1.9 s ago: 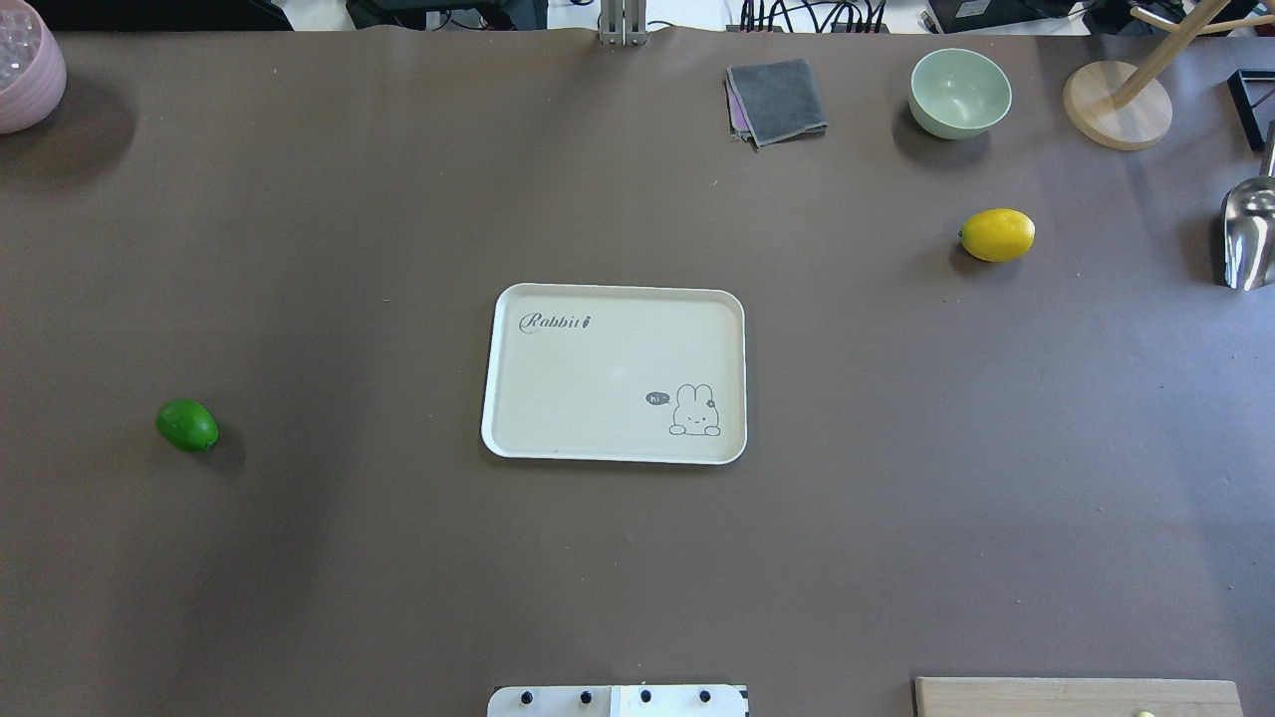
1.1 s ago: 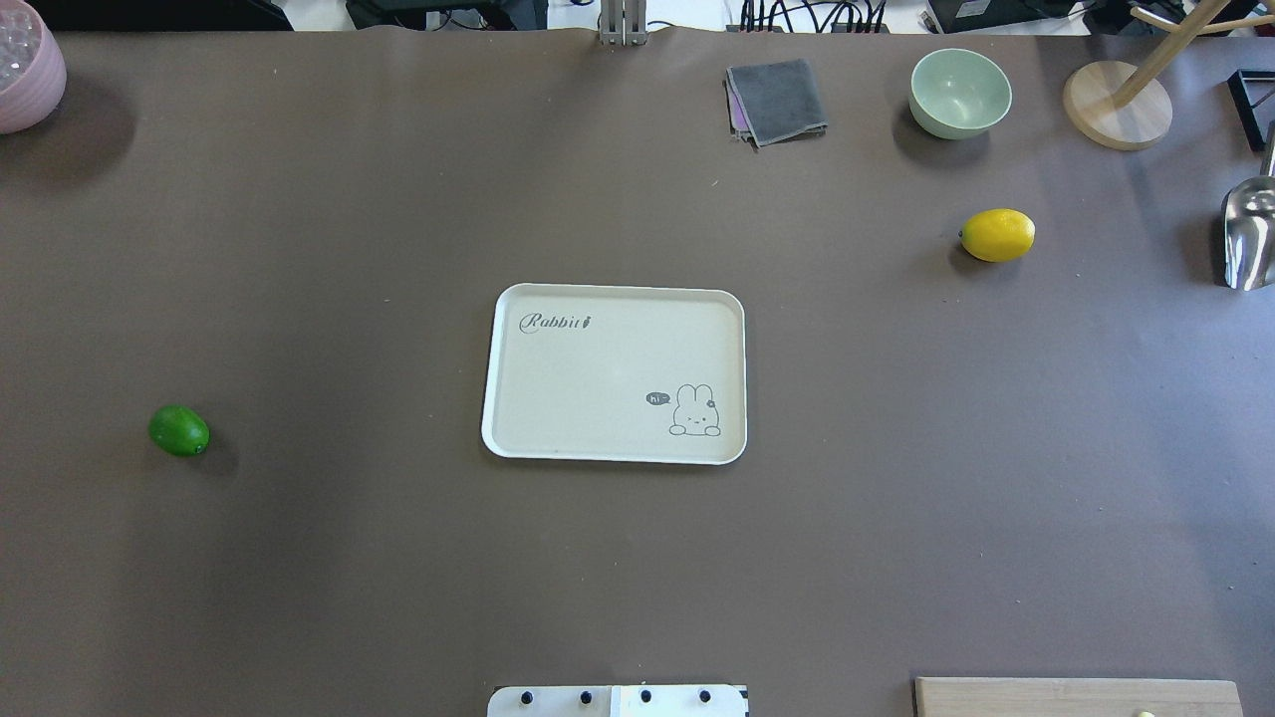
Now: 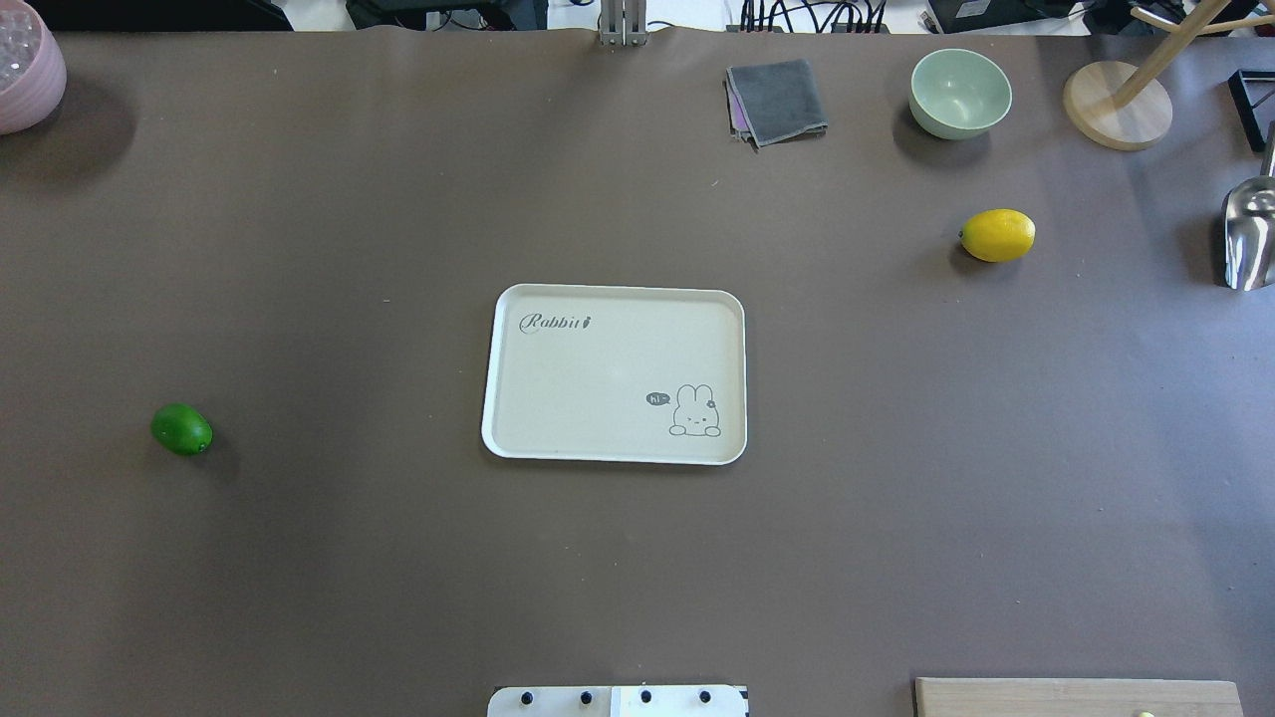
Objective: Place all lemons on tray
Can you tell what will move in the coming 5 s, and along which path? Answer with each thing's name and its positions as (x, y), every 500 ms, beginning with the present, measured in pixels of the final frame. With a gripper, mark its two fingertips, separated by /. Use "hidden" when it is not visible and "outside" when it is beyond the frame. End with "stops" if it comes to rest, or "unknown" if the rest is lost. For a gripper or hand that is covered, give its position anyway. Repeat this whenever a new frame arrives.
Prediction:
green lime: (181, 428) (181, 428) (181, 428) (181, 428) (185, 428) (208, 418) (265, 399) (409, 357) (509, 347) (540, 346) (553, 343)
robot's left gripper: outside outside/(60, 314) (80, 385)/(149, 390) (138, 414)/(205, 415) (145, 422)/(211, 423) (169, 419)/(216, 421) (238, 386)/(283, 389) (382, 332)/(429, 328) (495, 343)/(541, 337) (477, 332)/(543, 325) (324, 257)/(396, 271)

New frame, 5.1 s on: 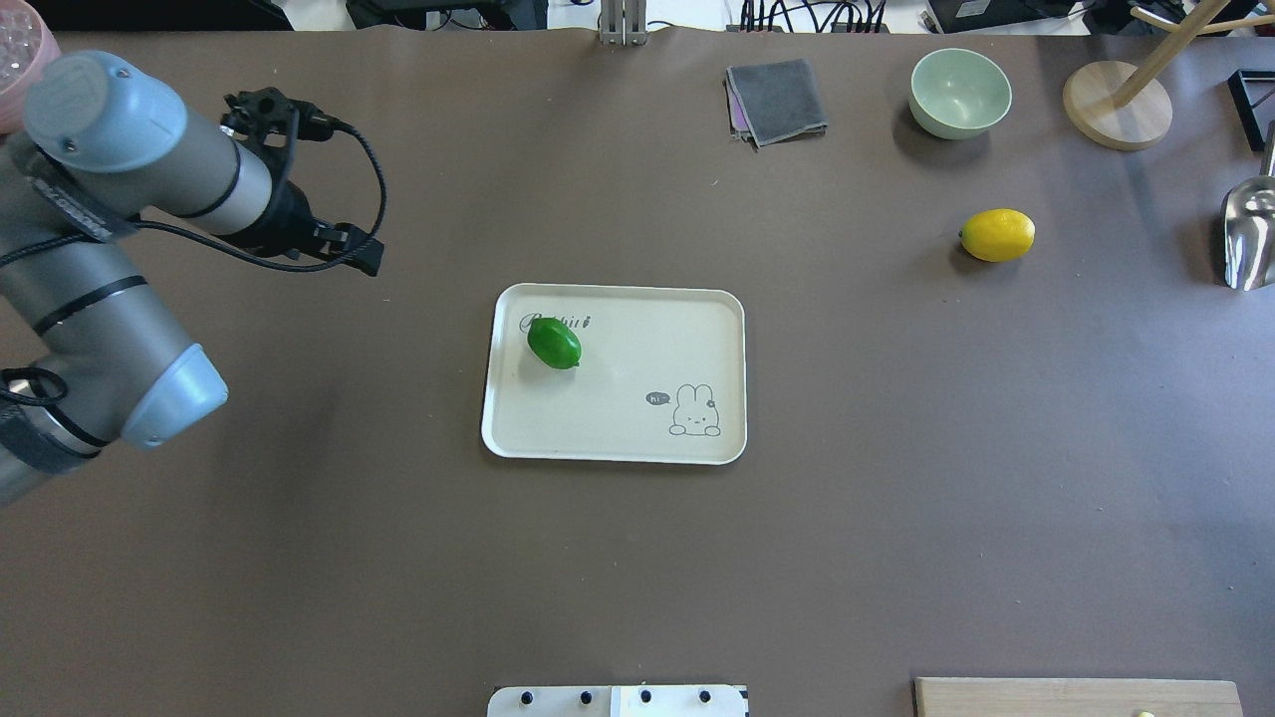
yellow lemon: (996, 235) (996, 235) (996, 235) (996, 235) (996, 235) (996, 235) (996, 235) (996, 235) (996, 235) (995, 236) (956, 250)
robot's left gripper: (298, 251)/(370, 267) (170, 227)/(239, 256) (164, 227)/(233, 256) (164, 228)/(233, 256) (157, 233)/(226, 261) (160, 239)/(228, 265) (156, 244)/(223, 269) stops
robot's right gripper: outside (1123, 235)/(1204, 236) (1005, 224)/(1080, 218) (997, 223)/(1064, 190) (984, 201)/(1048, 160) (996, 197)/(1033, 136) (994, 253)/(1013, 187) (995, 273)/(1011, 209) (998, 266)/(1014, 203) (997, 271)/(1015, 219) (954, 268)/(985, 237)

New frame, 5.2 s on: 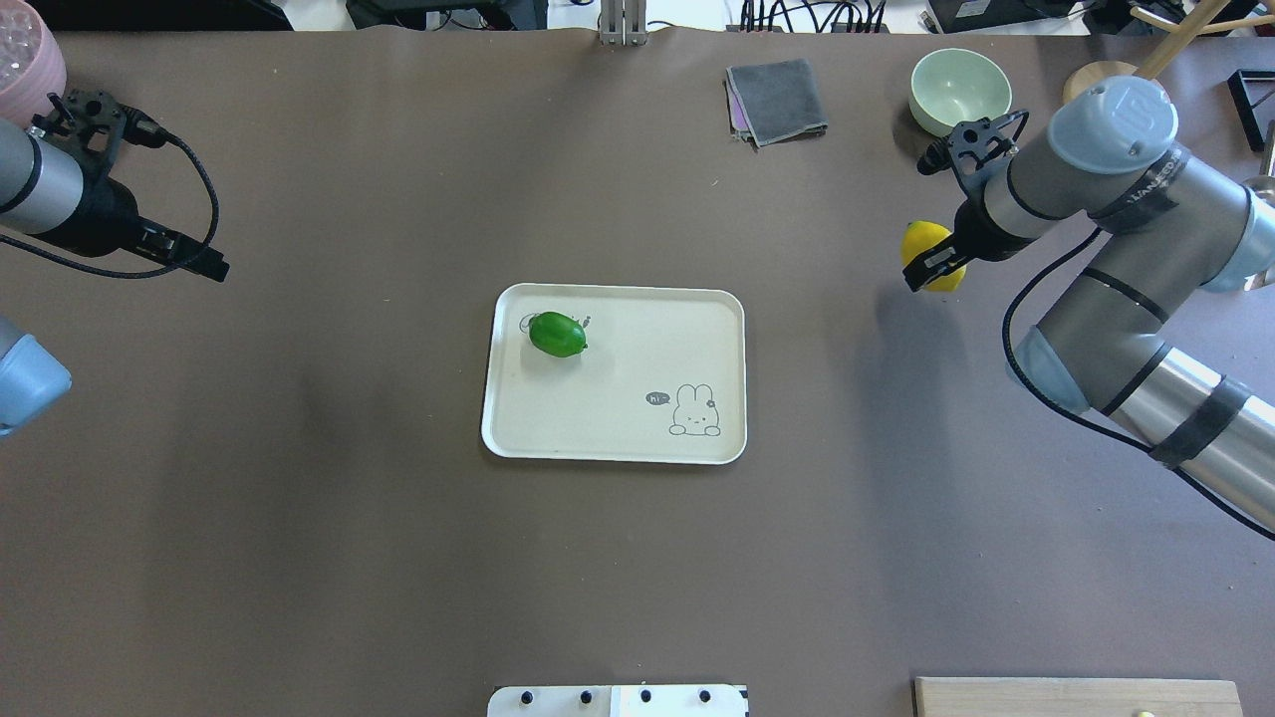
yellow lemon: (934, 257) (775, 326) (681, 354) stops
robot's left gripper: (154, 247)/(221, 272) (155, 248)/(222, 272) (155, 248)/(222, 273) (154, 248)/(221, 272) (111, 233)/(179, 255) outside outside outside outside stops
robot's right gripper: (911, 283)/(949, 262) (735, 349)/(783, 351) (653, 358)/(703, 367) (673, 293)/(748, 304) (897, 230)/(974, 225) (1227, 236)/outside outside outside outside outside outside

